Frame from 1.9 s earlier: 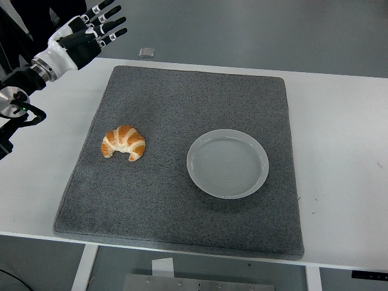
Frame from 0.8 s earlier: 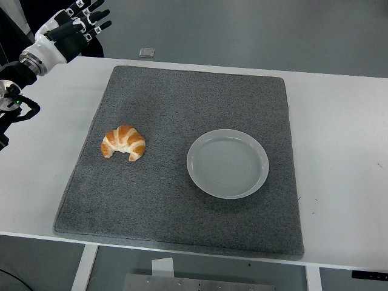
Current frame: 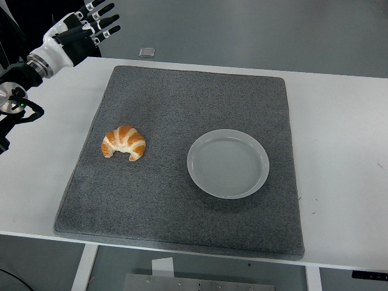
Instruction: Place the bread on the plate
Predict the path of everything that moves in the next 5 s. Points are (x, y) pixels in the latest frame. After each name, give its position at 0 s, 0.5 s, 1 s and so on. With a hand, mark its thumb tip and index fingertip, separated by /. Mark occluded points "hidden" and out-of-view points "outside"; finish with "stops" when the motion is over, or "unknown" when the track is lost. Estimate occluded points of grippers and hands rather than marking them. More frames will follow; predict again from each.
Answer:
croissant: (124, 142) (124, 142) (124, 142) (124, 142) (124, 142) (124, 143) (125, 145) (127, 125) (125, 77) (181, 60) (233, 82)
left robot hand: (111, 20)/(106, 0) (117, 70)/(128, 18) (104, 117)/(128, 70) (116, 152)/(142, 112) (126, 159)/(149, 121) (130, 158)/(150, 123) (133, 155)/(148, 137) (134, 135)/(149, 119) (133, 90)/(149, 73) (188, 75)/(207, 58) (238, 97)/(262, 84)

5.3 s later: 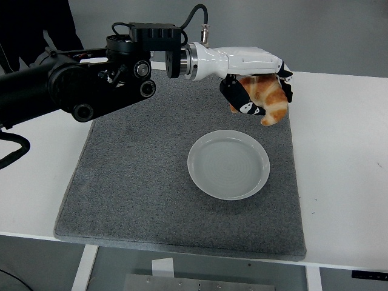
croissant: (260, 97) (250, 137) (246, 160) (246, 163) (244, 164) (229, 157) (227, 154) (230, 154) stops
left robot hand: (265, 112)/(290, 101) (254, 151)/(276, 142) (247, 171)/(267, 163) (248, 175)/(267, 166) (246, 176)/(265, 166) (234, 170)/(252, 158) (230, 166)/(253, 149) (233, 161)/(259, 132) (229, 114)/(249, 69) (200, 45)/(207, 0) (121, 0)/(109, 0)

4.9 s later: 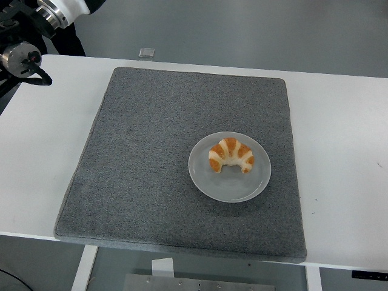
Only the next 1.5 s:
left robot hand: (124, 0)/(112, 0) (109, 0)/(98, 0) (116, 2)/(105, 0) (115, 8)/(104, 0)

